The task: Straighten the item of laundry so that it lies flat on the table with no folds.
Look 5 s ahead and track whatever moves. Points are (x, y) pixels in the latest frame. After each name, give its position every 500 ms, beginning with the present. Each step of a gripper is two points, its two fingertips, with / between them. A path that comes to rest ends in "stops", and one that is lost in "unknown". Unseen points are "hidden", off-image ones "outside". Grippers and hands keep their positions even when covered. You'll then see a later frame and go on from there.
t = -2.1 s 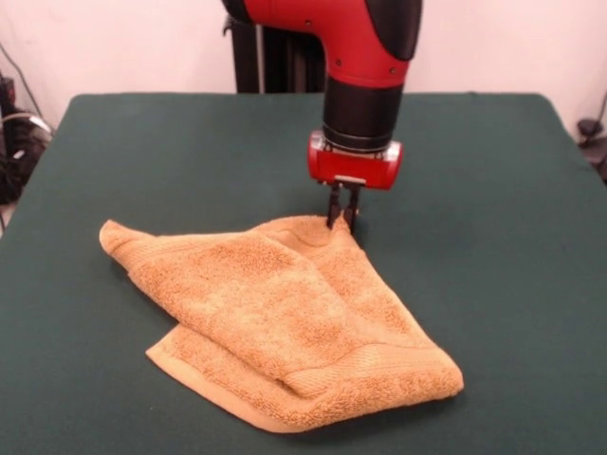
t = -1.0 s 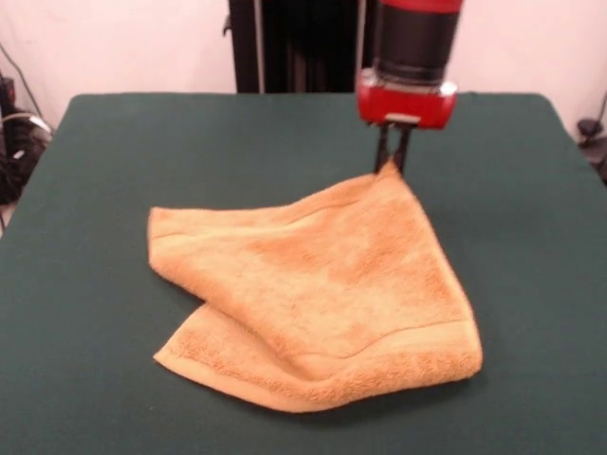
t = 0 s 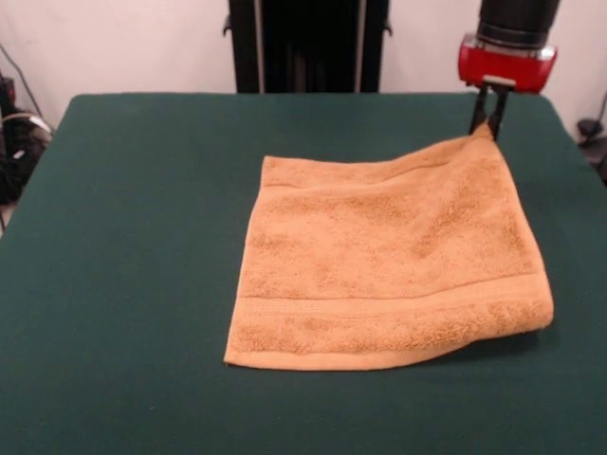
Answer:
orange towel: (391, 254) (391, 251) (379, 249) (371, 243) (374, 232) (388, 223) (406, 215) (413, 208) (417, 205) (420, 207) (418, 213)
gripper: (485, 138)/(485, 138) (479, 133)/(479, 133) (437, 115)/(437, 115) (391, 112)/(391, 112) (423, 119)/(423, 119) (459, 119)/(459, 119) (474, 115)/(474, 115) (490, 110)/(490, 110) (506, 107)/(506, 107) (524, 128)/(524, 128) (519, 149)/(497, 139)

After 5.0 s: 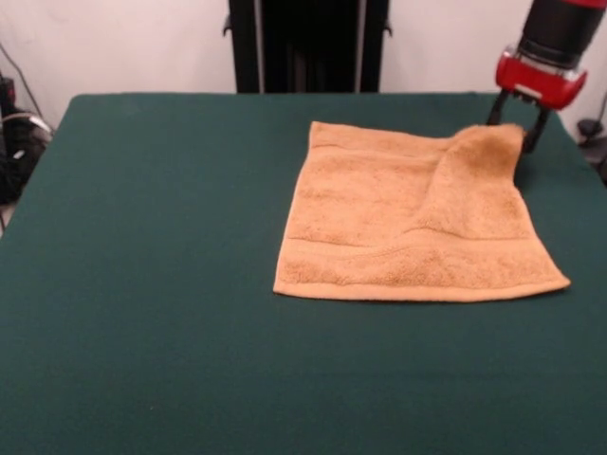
gripper: (519, 148)/(500, 139) (506, 152)/(478, 139) (522, 108)/(490, 97) (528, 53)/(491, 45) (508, 45)/(465, 38) (461, 134)/(416, 121) (454, 226)/(409, 208) (489, 251)/(445, 234) (531, 264)/(487, 247) (520, 314)/(480, 297) (523, 337)/(483, 320)

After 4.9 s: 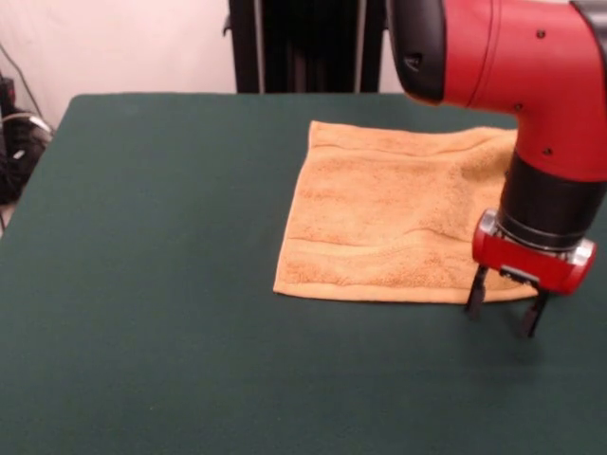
gripper: (518, 335)/(479, 318) (553, 331)/(511, 314) outside/(603, 264) outside outside/(599, 246) (605, 272)/(559, 256) (568, 298)/(527, 281) (546, 306)/(508, 289) (536, 304)/(498, 287) (517, 295)/(517, 295) (519, 296)/(519, 296)

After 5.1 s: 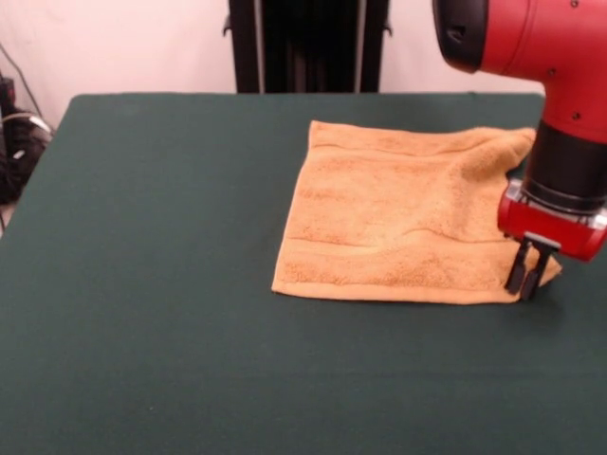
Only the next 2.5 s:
orange towel: (417, 213) (422, 217) (428, 226) (430, 236) stops
gripper: (520, 297)/(520, 297) (530, 309)/(530, 309) (536, 330)/(536, 330) (536, 345)/(536, 345) (573, 368)/(529, 348) (581, 372)/(535, 352)

